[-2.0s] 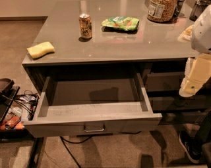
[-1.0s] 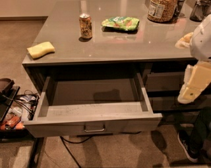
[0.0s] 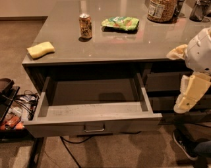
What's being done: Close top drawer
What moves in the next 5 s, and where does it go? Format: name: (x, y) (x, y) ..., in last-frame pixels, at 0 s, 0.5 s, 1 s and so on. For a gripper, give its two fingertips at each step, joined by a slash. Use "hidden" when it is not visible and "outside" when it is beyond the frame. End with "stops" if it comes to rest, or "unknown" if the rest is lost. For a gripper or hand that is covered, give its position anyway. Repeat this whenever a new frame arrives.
robot gripper: (167, 56)/(177, 111) (160, 56)/(176, 112) (154, 59)/(169, 115) (139, 75)/(145, 130) (135, 77)/(139, 131) (129, 83)/(129, 133) (125, 87)/(124, 135) (118, 89)/(117, 135) (111, 92)/(110, 136) (110, 93)/(107, 134) (107, 94)/(105, 132)

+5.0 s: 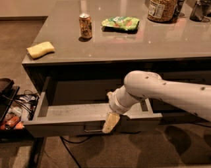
gray drawer with metal handle: (94, 104) (94, 104) (94, 104) (94, 102) (94, 101) (94, 100) (94, 101) (94, 100) (94, 96) stops
robot gripper: (107, 94)/(105, 132) (106, 95)/(103, 129) (105, 98)/(103, 128) (105, 101)/(102, 126) (104, 105)/(102, 124) (103, 107)/(102, 123) (103, 108)/(102, 124) (104, 104)/(102, 124) (108, 92)/(104, 128) (107, 91)/(103, 126) (106, 89)/(102, 125)

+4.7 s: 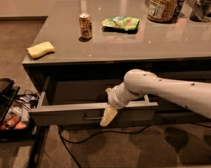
gray drawer with metal handle: (94, 96) (94, 96) (94, 96) (94, 96) (94, 96) (94, 96) (94, 96) (94, 95) (94, 94) (94, 91) (94, 91)
robot gripper: (106, 90)/(103, 125) (106, 89)/(102, 124) (105, 88)/(101, 123) (105, 86)/(100, 120) (105, 83)/(99, 116) (103, 83)/(98, 116) (102, 82)/(97, 115) (101, 84)/(96, 114) (97, 91)/(96, 109) (96, 95)/(95, 105) (96, 94)/(95, 104)

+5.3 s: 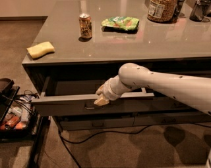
gray drawer with metal handle: (94, 91) (94, 91) (94, 91) (94, 90) (94, 88) (94, 88) (94, 87) (94, 84) (94, 83) stops
robot gripper: (96, 94)/(95, 104) (96, 93)/(95, 104) (95, 91)/(94, 104) (98, 81)/(95, 110) (99, 78)/(96, 108) (99, 78)/(95, 108) (98, 76)/(93, 106) (99, 73)/(93, 101) (99, 71)/(92, 99) (97, 69)/(91, 96) (95, 68)/(89, 94)

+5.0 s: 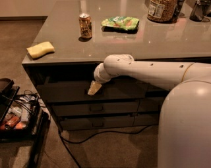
robot gripper: (95, 68)/(89, 94) (96, 68)/(90, 95) (98, 68)/(90, 95) (97, 68)/(89, 96) (97, 68)/(89, 97) (97, 68)/(88, 98) (100, 70)/(90, 100) (101, 72)/(91, 103) (102, 73)/(91, 104) (101, 74)/(90, 105) (100, 74)/(90, 105)

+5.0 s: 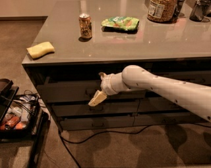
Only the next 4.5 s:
robot gripper: (100, 74)/(90, 105) (98, 76)/(88, 109) (95, 81)/(87, 104) (92, 85)/(87, 98) (91, 88)/(88, 95) (90, 90)/(89, 93) (90, 90)/(90, 91) (90, 88)/(90, 90) (90, 87)/(90, 89) (90, 86)/(90, 88)

